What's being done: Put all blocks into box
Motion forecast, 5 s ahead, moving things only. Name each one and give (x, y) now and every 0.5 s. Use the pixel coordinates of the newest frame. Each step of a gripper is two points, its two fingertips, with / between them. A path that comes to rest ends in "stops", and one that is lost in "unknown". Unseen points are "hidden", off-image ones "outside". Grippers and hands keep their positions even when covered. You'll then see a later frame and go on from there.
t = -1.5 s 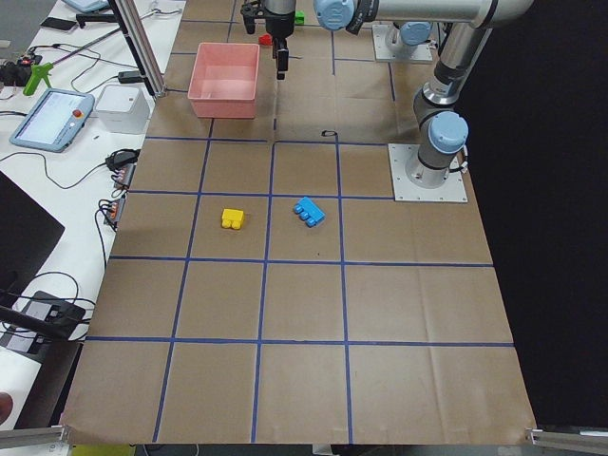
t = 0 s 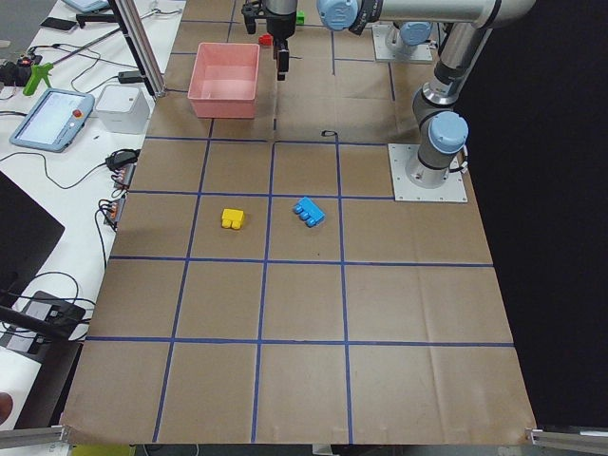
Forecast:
blue block: (309, 211) (309, 211) (309, 211) (309, 211) (309, 211) (309, 211) (309, 211) (309, 211) (300, 206) (286, 199) (273, 192)
green block: (297, 17) (297, 17) (297, 17) (297, 17) (297, 17) (297, 17) (298, 17) (299, 16) (280, 12) (251, 7) (222, 1)
robot's left gripper: (281, 82)/(277, 62) (281, 120)/(282, 98) (296, 154)/(310, 133) (309, 171)/(329, 152) (301, 195)/(319, 177) (295, 208)/(313, 192) (298, 211)/(316, 195) (298, 214)/(316, 199) (300, 214)/(312, 204) (294, 219)/(305, 208) (260, 199)/(270, 186)
robot's right gripper: outside outside outside outside (294, 3)/outside (294, 14)/(293, 3) (296, 23)/(295, 12) (298, 23)/(297, 15) (294, 6)/outside outside (222, 7)/outside

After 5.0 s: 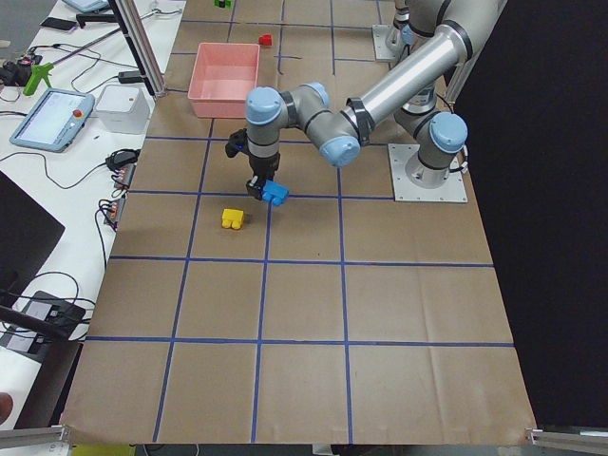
blue block: (273, 192) (246, 149) (219, 105) (219, 93) (218, 80) (219, 85) (221, 93) hidden hidden (221, 93) (221, 93)
green block: (222, 1) (223, 42) (224, 83) (224, 83) (224, 83) (224, 83) (224, 83) hidden hidden (224, 83) (224, 83)
red block: (265, 40) hidden hidden hidden hidden hidden (265, 40) (265, 40) (265, 40) (260, 34) (243, 31)
robot's left gripper: (260, 199)/(270, 186) (232, 156)/(237, 141) (211, 116)/(212, 102) (211, 80)/(209, 67) (212, 82)/(210, 71) (214, 83)/(210, 66) (208, 72)/(206, 54) (200, 110)/(202, 89) (198, 175)/(205, 150) (211, 211)/(218, 187) (224, 224)/(233, 201)
robot's right gripper: (222, 7)/outside (214, 53)/(219, 47) (216, 57)/(222, 48) (212, 31)/(216, 20) (233, 24)/(235, 12) (259, 38)/(261, 25) (271, 48)/(272, 36) (267, 45)/(269, 34) (268, 44)/(269, 39) (264, 39)/(265, 34) (243, 26)/(243, 22)

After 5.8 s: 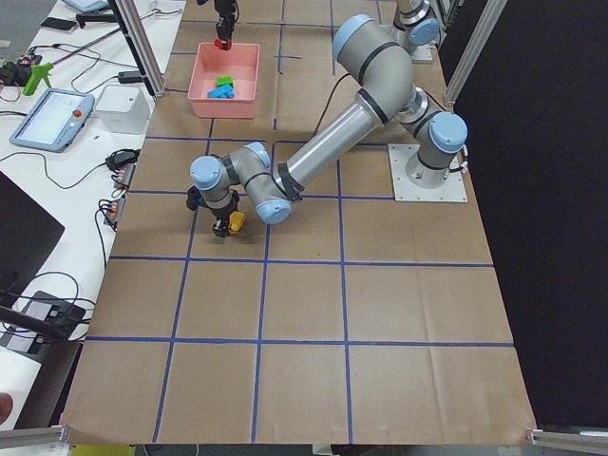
yellow block: (234, 220) (232, 223) (218, 186) (203, 149) (202, 125) (207, 107) (212, 88) stops
red block: (222, 44) (233, 66) hidden hidden hidden hidden (236, 67) stops
robot's left gripper: (228, 234)/(236, 213) (228, 232)/(234, 216) (219, 224)/(225, 209) (197, 172)/(203, 156) (202, 108)/(201, 93) (211, 86)/(207, 74) (215, 89)/(209, 74) (216, 75)/(210, 57) (233, 79)/(234, 61) (276, 86)/(277, 66) (282, 83)/(283, 63)
robot's right gripper: (226, 51)/(229, 47) (224, 50)/(231, 41) (225, 47)/(232, 39) (230, 10)/(233, 1) (275, 2)/outside outside outside stops

